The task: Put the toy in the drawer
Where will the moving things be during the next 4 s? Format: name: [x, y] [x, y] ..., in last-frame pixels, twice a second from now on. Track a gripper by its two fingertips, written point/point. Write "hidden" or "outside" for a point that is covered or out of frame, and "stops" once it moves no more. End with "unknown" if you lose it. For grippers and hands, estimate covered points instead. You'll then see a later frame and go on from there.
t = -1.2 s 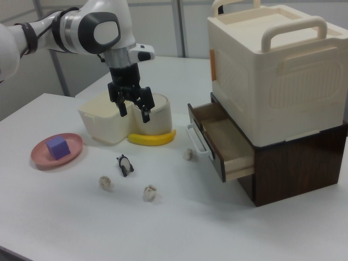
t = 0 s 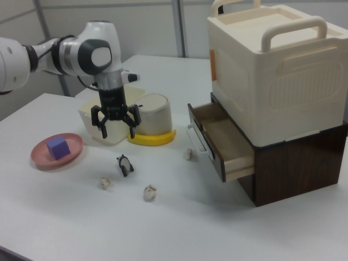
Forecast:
panda toy: [125, 165] [125, 166] [125, 166] [143, 147] [168, 121] [191, 107] [211, 123] [222, 132] [222, 132]
black robot gripper: [105, 138]/[133, 138] [110, 151]/[132, 150] [116, 164]/[132, 163] [137, 149]/[150, 147] [162, 124]/[176, 121] [182, 107]/[197, 103] [189, 110]/[209, 104] [165, 109]/[188, 105] [116, 105]/[140, 107]

